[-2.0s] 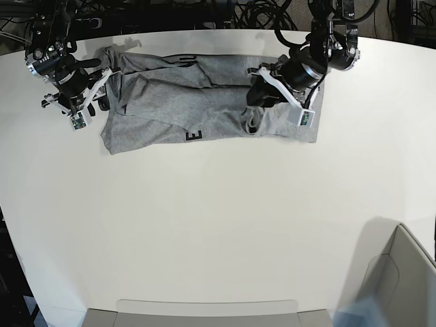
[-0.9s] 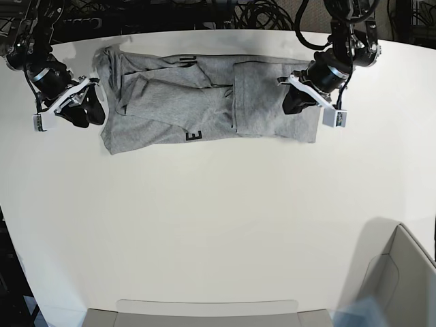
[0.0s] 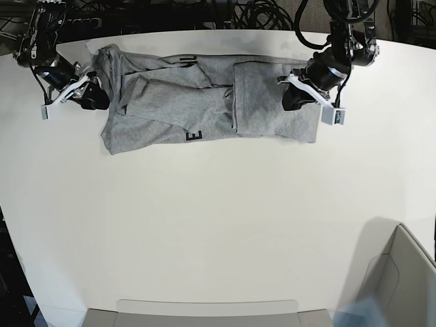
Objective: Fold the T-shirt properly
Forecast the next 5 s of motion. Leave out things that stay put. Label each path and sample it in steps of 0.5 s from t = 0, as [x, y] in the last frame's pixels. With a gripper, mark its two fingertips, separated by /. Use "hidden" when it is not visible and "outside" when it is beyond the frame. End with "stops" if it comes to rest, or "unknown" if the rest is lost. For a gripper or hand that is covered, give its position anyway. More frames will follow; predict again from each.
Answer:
grey printed T-shirt: [205, 101] [206, 101] [210, 101] [190, 108] [182, 112] [187, 114] [219, 118] [222, 121] [226, 124] [229, 121] [230, 119]
robot's left gripper: [281, 104]/[281, 104] [281, 104]/[281, 104] [281, 104]/[281, 104] [282, 102]/[281, 102] [284, 99]/[284, 99] [293, 86]/[293, 86] [321, 80]/[321, 80] [321, 81]/[321, 81] [321, 81]/[321, 81] [321, 81]/[320, 81] [277, 103]/[276, 102]
robot's right gripper: [105, 109]/[96, 109] [131, 110]/[122, 109] [153, 112]/[144, 113] [148, 118]/[146, 118] [102, 123]/[100, 123] [135, 135]/[133, 135] [200, 148]/[197, 149] [229, 140]/[226, 142] [262, 126]/[251, 138] [294, 117]/[286, 130] [195, 156]/[195, 156]

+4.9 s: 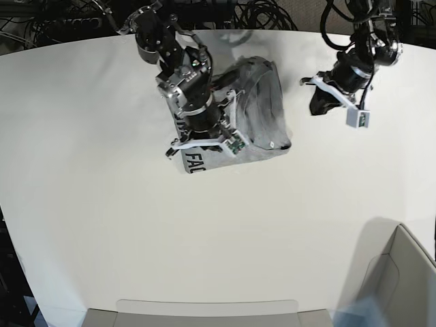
grey printed T-shirt: [230, 119] [231, 120] [244, 128] [246, 130] [248, 131] [249, 133] [251, 132] [253, 131] [254, 131] [275, 133] [309, 139]
robot's left gripper: [302, 104]/[302, 104] [226, 82]/[226, 82] [291, 92]/[291, 92] [265, 122]/[265, 122] [283, 131]/[282, 131] [289, 159]/[288, 159] [258, 118]/[258, 118] [278, 134]/[278, 134] [264, 145]/[264, 144] [256, 144]/[256, 144] [323, 147]/[323, 147]
robot's right gripper: [214, 151]/[214, 151] [165, 143]/[164, 143] [170, 125]/[170, 126] [189, 163]/[189, 163] [206, 136]/[206, 137] [213, 139]/[213, 140] [217, 148]/[217, 149] [234, 124]/[234, 125] [151, 155]/[151, 155] [147, 123]/[147, 123] [149, 123]/[148, 123]

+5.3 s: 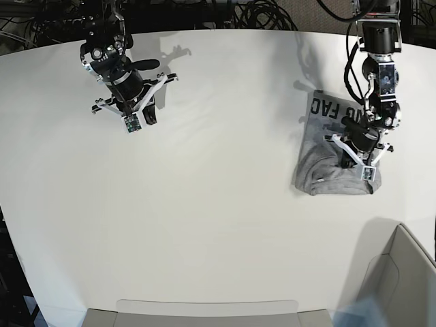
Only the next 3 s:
robot's left gripper: [344, 157]/[344, 157] [361, 151]/[361, 151] [366, 41]/[365, 41] [349, 10]/[348, 10] outside outside outside
robot's right gripper: [149, 123]/[149, 123] [148, 106]/[148, 106] [145, 18]/[145, 18] outside outside outside outside

